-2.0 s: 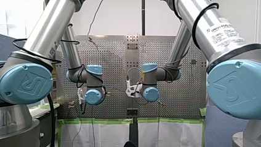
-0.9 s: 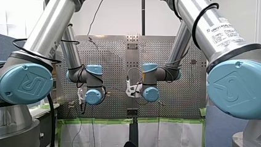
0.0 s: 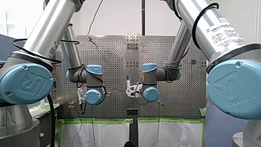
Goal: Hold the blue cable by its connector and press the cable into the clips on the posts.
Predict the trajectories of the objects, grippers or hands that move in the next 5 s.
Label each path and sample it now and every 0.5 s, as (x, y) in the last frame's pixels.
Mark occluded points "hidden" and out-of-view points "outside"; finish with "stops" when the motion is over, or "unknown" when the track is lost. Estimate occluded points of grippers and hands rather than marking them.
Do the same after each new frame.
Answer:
blue cable: (97, 104) (97, 104) (97, 104) (97, 105) (97, 106) (97, 108) (95, 108) (95, 106) (94, 101) (94, 95) (94, 89)
robot's left gripper: (103, 90) (103, 90) (103, 90) (103, 90) (103, 90) (102, 93) (102, 94) (100, 93) (95, 88) (98, 78) (95, 71)
robot's right gripper: (139, 87) (139, 87) (139, 87) (139, 87) (134, 100) (135, 102) (135, 102) (134, 102) (139, 93) (137, 79) (138, 65)

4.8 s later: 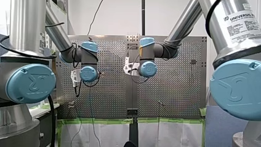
blue cable: (94, 92) (94, 86) (93, 83) (93, 81) (91, 78) (89, 74) (85, 73) (81, 73) (80, 72) (81, 74) (83, 76)
robot's left gripper: (96, 74) (95, 66) (95, 60) (93, 57) (92, 51) (88, 43) (84, 40) (80, 36) (80, 35) (81, 40) (80, 40)
robot's right gripper: (137, 71) (137, 58) (133, 60) (133, 58) (131, 53) (127, 46) (125, 41) (122, 44) (121, 43) (123, 44) (125, 45)

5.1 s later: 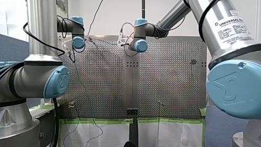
robot's left gripper: (80, 41) (80, 43) (79, 41) (79, 39) (80, 39) (80, 39) (80, 40) (78, 42) (80, 46) (81, 47) (81, 45)
robot's right gripper: (126, 45) (129, 46) (131, 45) (132, 40) (131, 37) (130, 42) stops

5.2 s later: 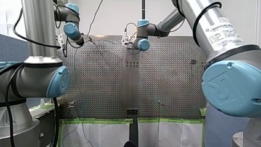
blue cable: (82, 72) (83, 72) (87, 75) (85, 75) (84, 73) (84, 73) (85, 73) (85, 74) (90, 76) (95, 78) (102, 82)
robot's left gripper: (81, 42) (84, 40) (85, 39) (85, 39) (86, 38) (86, 38) (87, 38) (87, 38) (88, 39) (93, 41) (102, 41)

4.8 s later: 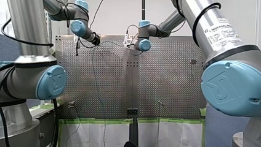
blue cable: (97, 80) (108, 86) (123, 91) (126, 93) (125, 93) (124, 93) (125, 93) (124, 93) (125, 93) (124, 93) (122, 92)
robot's left gripper: (98, 41) (109, 41) (113, 40) (113, 45) (114, 45) (114, 49) (113, 50) (114, 53) (115, 54) stops

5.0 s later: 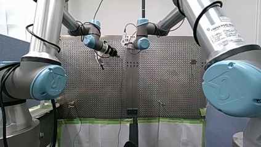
blue cable: (122, 92) (123, 92) (123, 92) (123, 92) (122, 92) (122, 92) (122, 92) (121, 92) (120, 91) (118, 91) (114, 89)
robot's left gripper: (117, 54) (117, 56) (117, 56) (120, 55) (122, 54) (124, 55) (124, 55) (124, 58) (123, 59) (121, 59) (116, 55)

